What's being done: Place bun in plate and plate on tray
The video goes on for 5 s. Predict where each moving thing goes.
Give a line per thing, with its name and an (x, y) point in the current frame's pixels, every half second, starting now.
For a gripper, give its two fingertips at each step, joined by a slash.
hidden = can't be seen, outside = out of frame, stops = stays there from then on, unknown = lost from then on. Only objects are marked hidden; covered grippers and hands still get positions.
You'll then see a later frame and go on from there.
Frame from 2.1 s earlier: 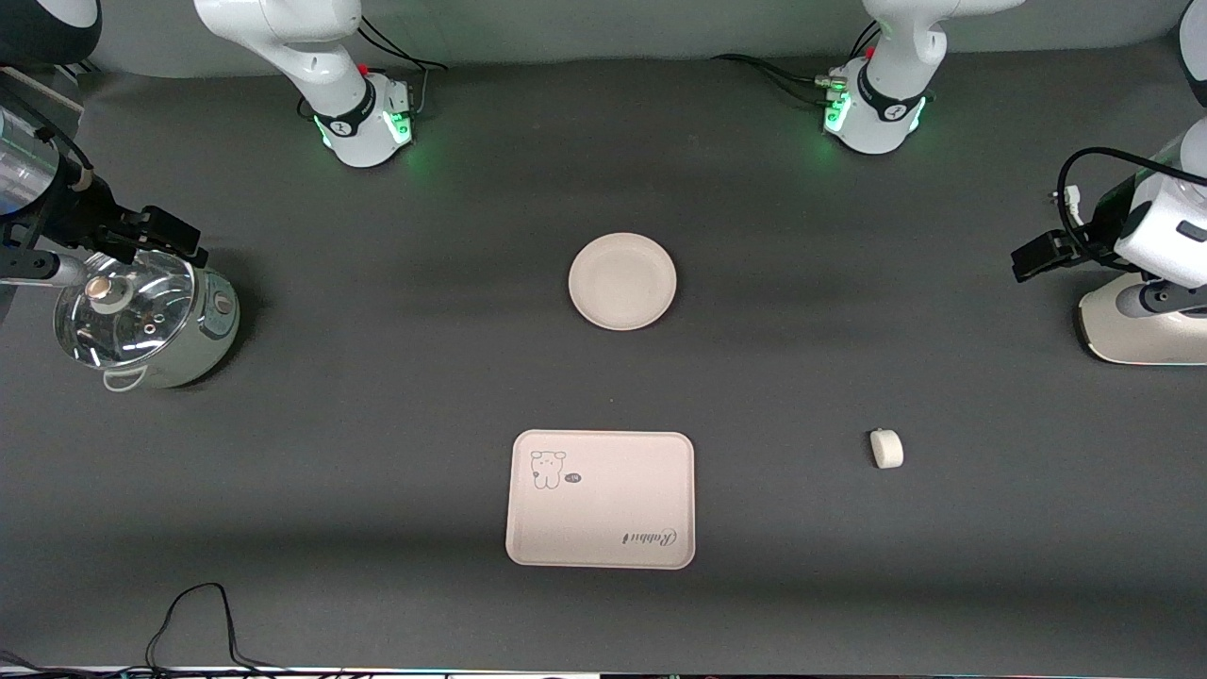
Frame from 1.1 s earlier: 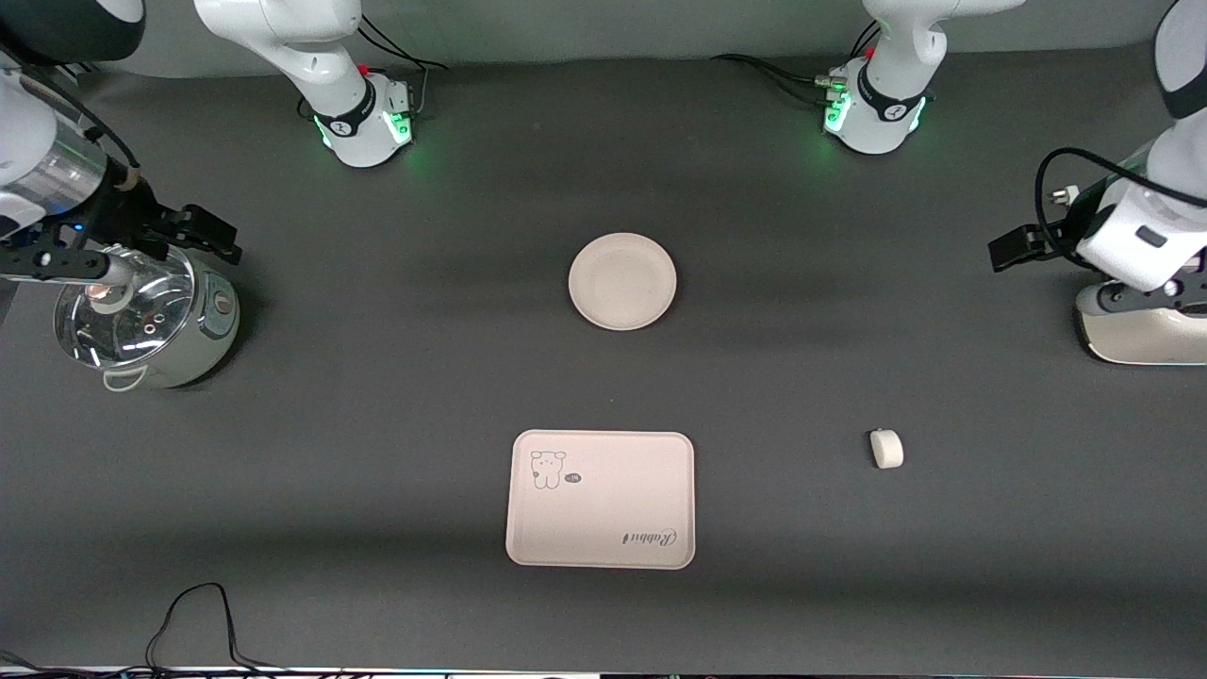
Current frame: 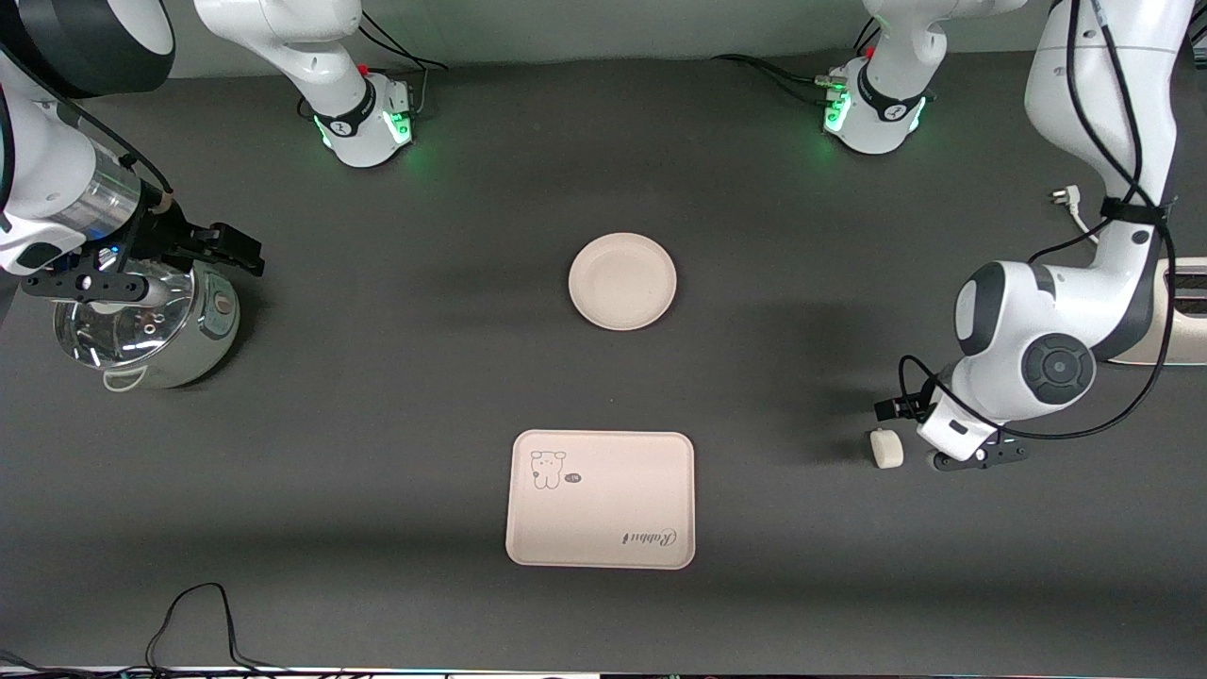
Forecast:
robot's left gripper: (886, 413)/(941, 404) (875, 435)/(927, 423) (870, 459)/(919, 444) (860, 458)/(899, 445) (878, 456)/(888, 454) (893, 431)/(899, 430) (742, 331)/(748, 329) (622, 270)/(627, 269) (612, 269)/(617, 269) (602, 269)/(627, 264) (593, 270)/(639, 261)
robot's right gripper: (194, 266)/(259, 269) (199, 273)/(264, 276) (202, 281)/(266, 284) (222, 293)/(283, 296) (232, 295)/(292, 297) (236, 295)/(297, 296) (236, 294)/(297, 295) (237, 304)/(298, 305) (246, 306)/(306, 307) (252, 310)/(310, 311) (269, 318)/(326, 319)

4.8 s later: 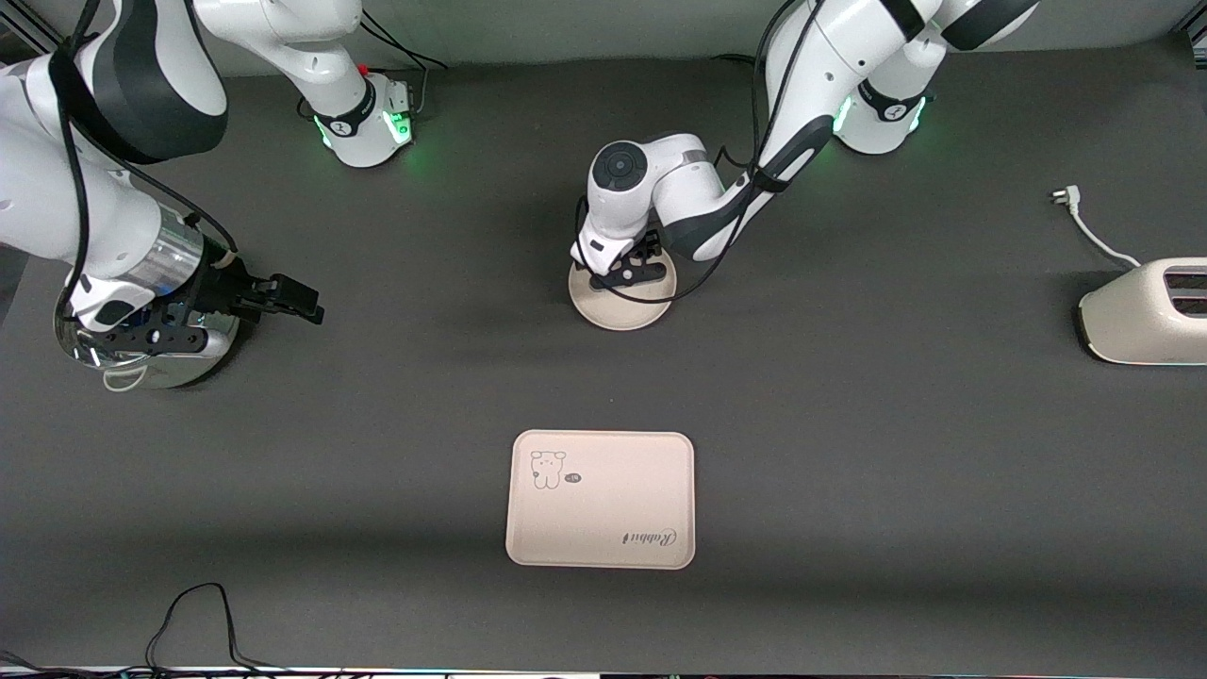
robot's left gripper: (593, 270)/(638, 261) (592, 270)/(638, 262) (592, 270)/(638, 262) (636, 309)/(687, 297) (814, 354)/(879, 342) (1000, 340)/(1075, 326) (1020, 324)/(1094, 311) (978, 330)/(1052, 322) (995, 341)/(1070, 331) (1036, 348)/(1111, 334) (1008, 323)/(1084, 312)
robot's right gripper: (262, 316)/(319, 317) (269, 318)/(326, 319) (271, 317)/(328, 318) (278, 321)/(335, 321) (367, 317)/(421, 314) (474, 283)/(524, 281) (507, 287)/(555, 287) (536, 281)/(583, 281) (543, 282)/(587, 282) (553, 290)/(589, 290) (573, 296)/(578, 296)

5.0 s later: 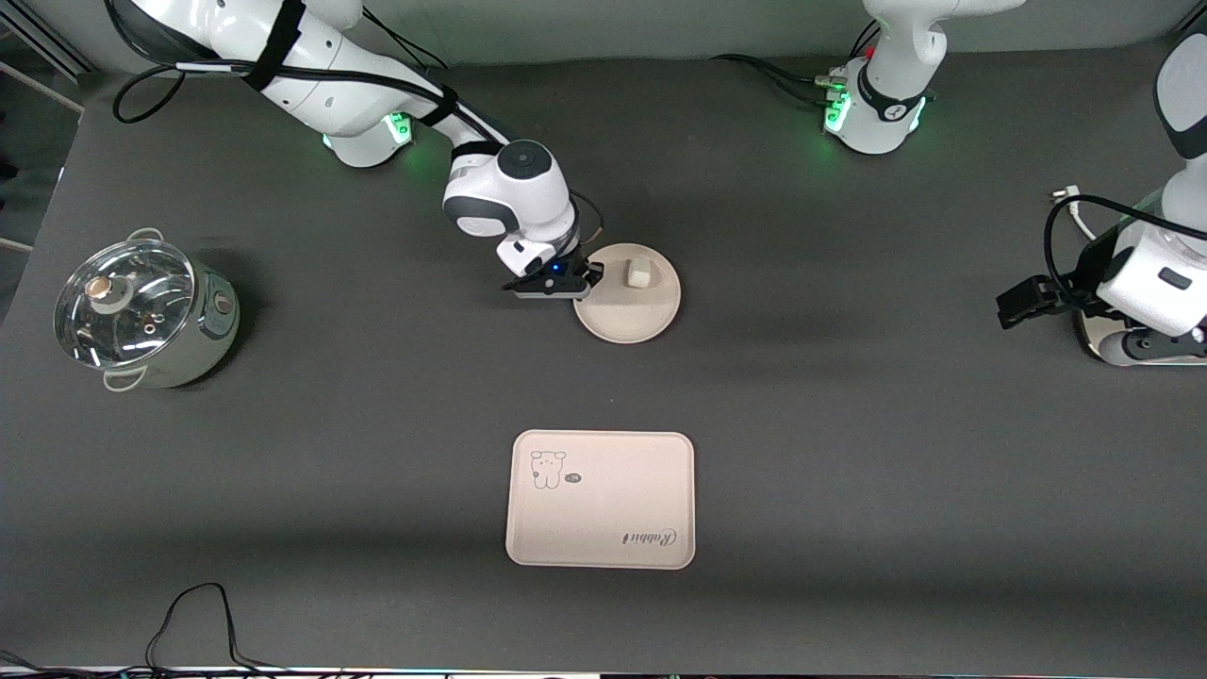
small white bun: (639, 274) (660, 307) (661, 335) (656, 369) (651, 405) (646, 440) (642, 461) (641, 468) stops
round beige plate: (626, 292) (629, 317) (626, 342) (617, 378) (610, 415) (604, 449) (601, 471) (601, 478) stops
robot's left gripper: (1006, 322)/(1082, 311) (1012, 314)/(1088, 302) (1000, 309)/(1077, 298) (997, 306)/(1073, 296) (1003, 304)/(1079, 293) (1005, 298)/(1080, 286) (1005, 296)/(1079, 284) (1004, 295)/(1079, 283) (1004, 295)/(1079, 283) (1012, 286)/(1089, 273) (1023, 269)/(1102, 256)
robot's right gripper: (574, 297)/(578, 297) (579, 313)/(582, 313) (566, 336)/(569, 336) (565, 364)/(568, 364) (514, 431)/(516, 432) (539, 454)/(542, 454) (543, 468)/(545, 468) (537, 475)/(550, 477) (504, 486)/(549, 493) (427, 466)/(480, 474) (281, 393)/(340, 399)

